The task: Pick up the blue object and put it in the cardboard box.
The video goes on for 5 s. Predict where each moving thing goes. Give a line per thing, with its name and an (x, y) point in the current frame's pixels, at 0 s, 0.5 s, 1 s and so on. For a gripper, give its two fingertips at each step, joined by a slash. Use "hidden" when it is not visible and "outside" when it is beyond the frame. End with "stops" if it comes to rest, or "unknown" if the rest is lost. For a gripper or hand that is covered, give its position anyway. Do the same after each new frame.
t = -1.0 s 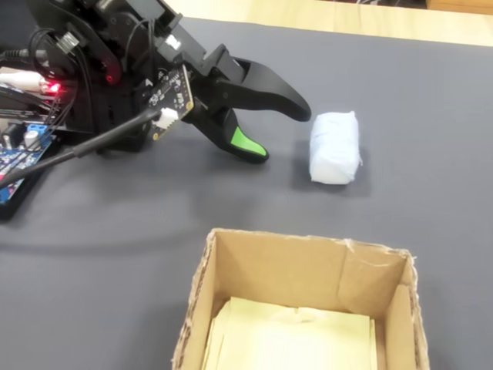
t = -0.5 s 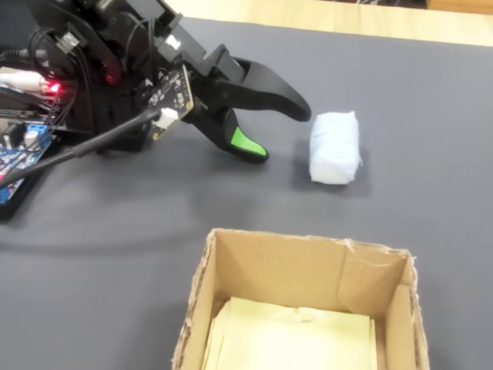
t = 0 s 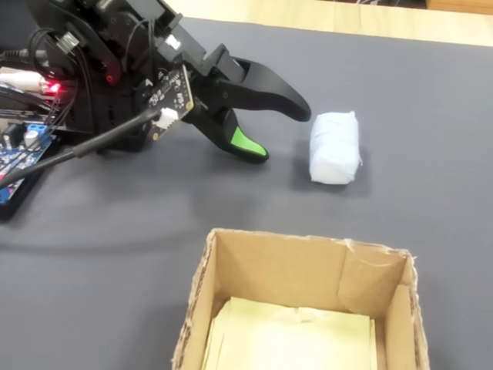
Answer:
light blue yarn-wrapped block: (335, 148) (335, 148) (335, 148) (333, 148) (330, 147) (328, 147) (323, 124) (316, 107) (340, 96) (346, 182) (332, 332)
black robot gripper: (267, 158)/(308, 117) (267, 158)/(308, 117) (256, 151)/(307, 120) (271, 153)/(324, 129) (287, 154)/(341, 137) (303, 156)/(358, 146) (303, 140)/(352, 112) (300, 125)/(344, 88) (326, 116)/(373, 72) (330, 160)/(370, 127) (313, 239)/(338, 229)

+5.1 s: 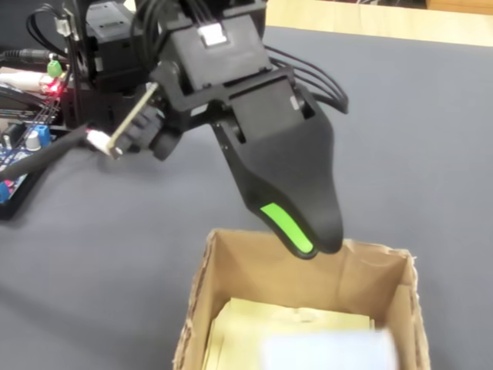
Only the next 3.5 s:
light blue yarn-wrapped block: (330, 362) (299, 332) (294, 325) stops
black robot gripper: (310, 254)/(332, 250) (331, 204)/(363, 177) (356, 116)/(399, 58) (323, 108)/(365, 54) (277, 142)/(319, 100) (268, 149)/(309, 108) stops

